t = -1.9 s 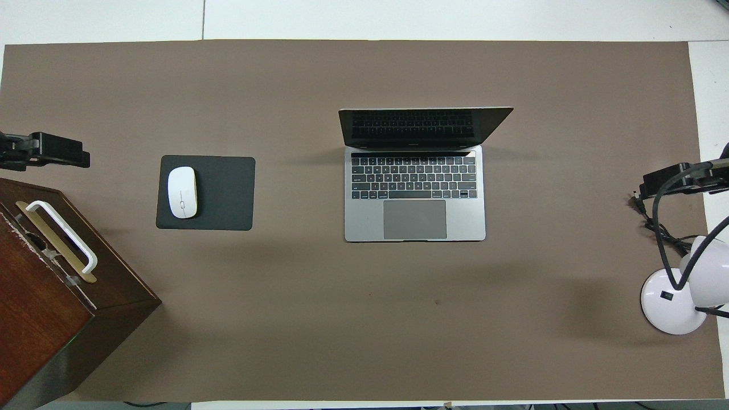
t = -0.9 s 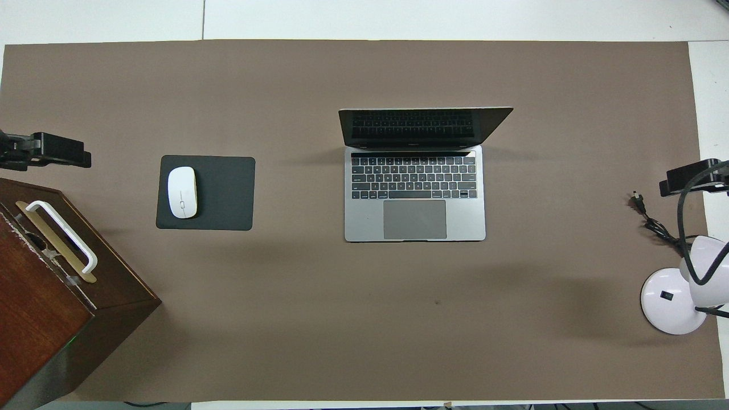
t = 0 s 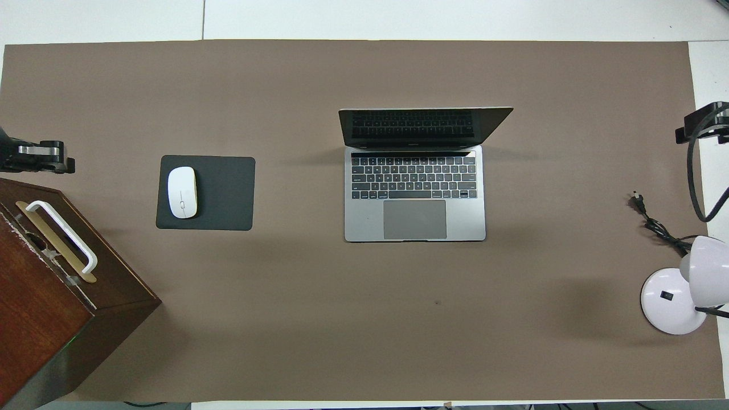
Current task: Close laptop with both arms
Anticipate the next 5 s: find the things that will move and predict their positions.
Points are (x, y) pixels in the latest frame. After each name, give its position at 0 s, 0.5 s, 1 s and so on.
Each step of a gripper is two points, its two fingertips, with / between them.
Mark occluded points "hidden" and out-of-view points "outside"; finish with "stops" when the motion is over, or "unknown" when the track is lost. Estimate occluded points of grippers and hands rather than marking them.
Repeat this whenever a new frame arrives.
robot's left gripper: (69, 165)/(60, 166) (75, 157)/(74, 157) (143, 170)/(142, 170) (199, 173)/(199, 173) (267, 185)/(266, 185) (311, 213)/(311, 213) (347, 219)/(347, 219) (352, 220)/(352, 219) (353, 221)/(353, 221) stops
robot's right gripper: (720, 134)/(681, 134) (684, 79)/(683, 79) (640, 39)/(640, 39) (575, 19)/(574, 19) (499, 28)/(498, 28) (481, 37)/(481, 37) (473, 60)/(472, 60) (468, 74)/(468, 74) (466, 87)/(465, 87) (461, 102)/(460, 102) (462, 137)/(461, 137)

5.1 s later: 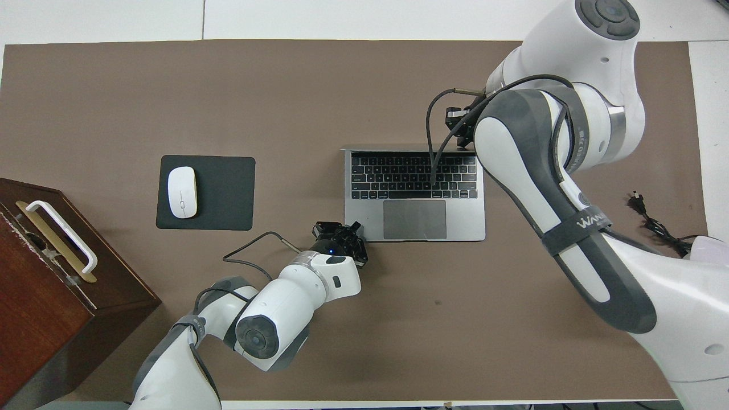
robot's right gripper: (461, 142)/(461, 142) (462, 160)/(462, 160) (455, 171)/(455, 171) (451, 180)/(451, 180) (447, 185)/(447, 185) (445, 191)/(444, 190) (444, 195)/(444, 195) (444, 194)/(444, 194) (451, 179)/(451, 179) (520, 97)/(519, 97) (610, 73)/(599, 71)

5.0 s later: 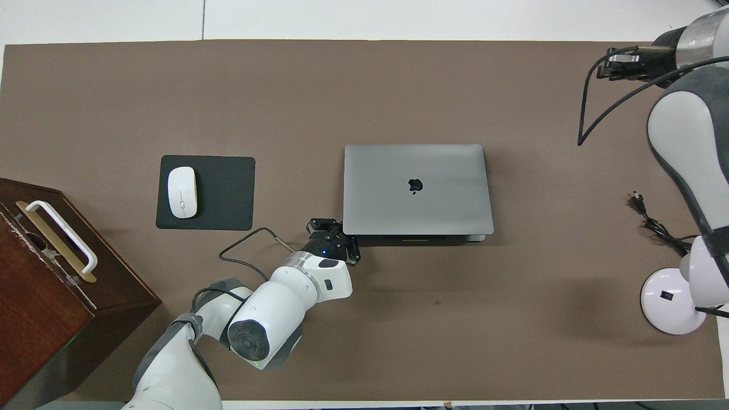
robot's left gripper: (351, 220)/(351, 220) (350, 221)/(349, 220) (333, 225)/(332, 225) (310, 227)/(310, 227) (280, 221)/(280, 221) (236, 209)/(233, 208) (206, 207)/(165, 193) (123, 186)/(68, 178) (41, 166)/outside (30, 160)/outside (35, 161)/outside
robot's right gripper: (613, 74)/(601, 73) (645, 123)/(616, 121) (654, 150)/(618, 142) (686, 161)/(629, 148) (711, 165)/(647, 151) outside/(664, 161) outside/(668, 158) outside/(668, 157) outside/(664, 154) outside/(665, 164) outside/(666, 163)

